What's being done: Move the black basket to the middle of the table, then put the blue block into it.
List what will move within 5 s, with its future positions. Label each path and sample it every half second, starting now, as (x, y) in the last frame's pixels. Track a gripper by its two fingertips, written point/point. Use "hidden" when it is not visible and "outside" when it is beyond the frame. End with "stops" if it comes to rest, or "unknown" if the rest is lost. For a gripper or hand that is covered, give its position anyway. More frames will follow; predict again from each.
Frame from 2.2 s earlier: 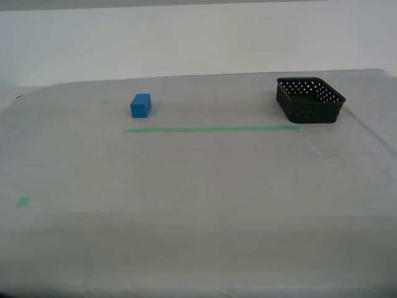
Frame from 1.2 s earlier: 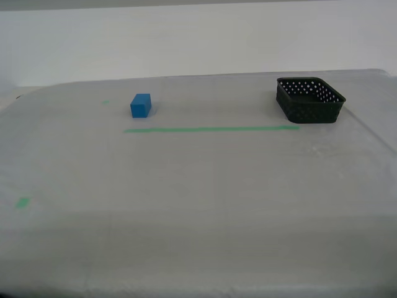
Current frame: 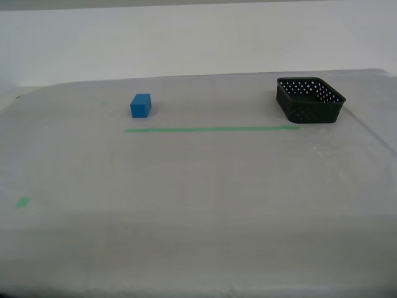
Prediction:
right gripper: outside outside outside outside outside (366, 3)/(369, 4) (361, 10)/(364, 11) (357, 16)/(363, 16) (356, 16)/(370, 15) (353, 15)/(374, 13) (348, 14)/(378, 12)

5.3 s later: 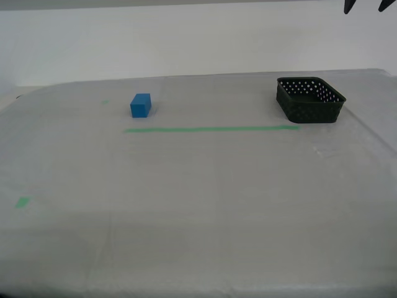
right gripper: (346, 14)/(380, 11) (338, 12)/(374, 11) (329, 36)/(362, 35) (325, 56)/(357, 55) (321, 71)/(351, 71) (318, 83)/(347, 82) (315, 93)/(344, 92) (316, 99)/(342, 97) (320, 99)/(338, 97) (326, 99)/(333, 98) (329, 96)/(332, 96)

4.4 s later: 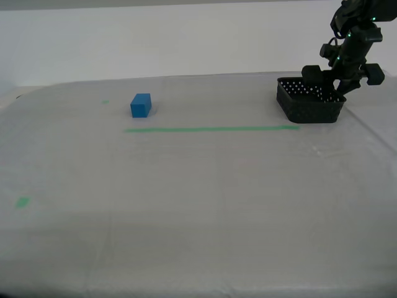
black perforated basket: (310, 101) (310, 100) (313, 87) (301, 70) (275, 64) (253, 73) (239, 87) (225, 100) (221, 106) (220, 110) (219, 113)
right gripper: (325, 99)/(334, 98) (328, 99)/(331, 99) (335, 83)/(337, 83) (323, 67)/(326, 67) (298, 60)/(301, 60) (276, 69)/(280, 69) (263, 83)/(266, 83) (250, 97)/(253, 97) (246, 103)/(249, 103) (245, 107)/(248, 107) (243, 111)/(247, 111)

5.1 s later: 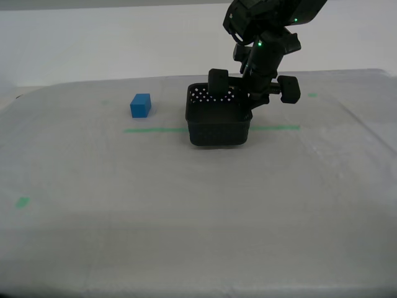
black perforated basket: (218, 114) (218, 124) stops
right gripper: (243, 112)/(246, 112) (241, 113)/(248, 112) (239, 115)/(251, 115) (234, 110)/(255, 111) (232, 105)/(260, 106) (231, 100)/(264, 101) (256, 87)/(294, 86) (296, 68)/(339, 66) (342, 56)/(381, 54) (365, 51)/(396, 49) (366, 49)/(396, 46)

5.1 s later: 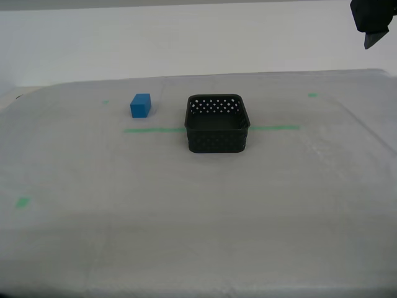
left gripper: outside outside outside outside outside outside (17, 1)/(22, 1) (46, 6)/(50, 5) (91, 13)/(94, 12) (112, 16)/(115, 15) (113, 24)/(128, 23)

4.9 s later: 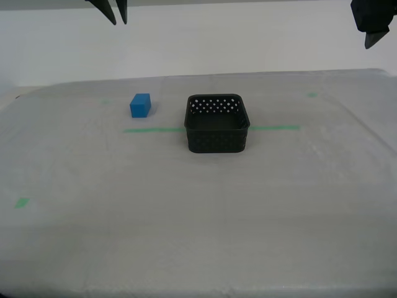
left gripper: (115, 24)/(125, 24) (106, 22)/(136, 20) (100, 24)/(136, 22) (105, 24)/(141, 23) (112, 37)/(148, 35) (112, 53)/(147, 52) (114, 57)/(148, 55) (114, 62)/(148, 61) (116, 74)/(148, 73) (123, 91)/(153, 90) (129, 104)/(158, 104)

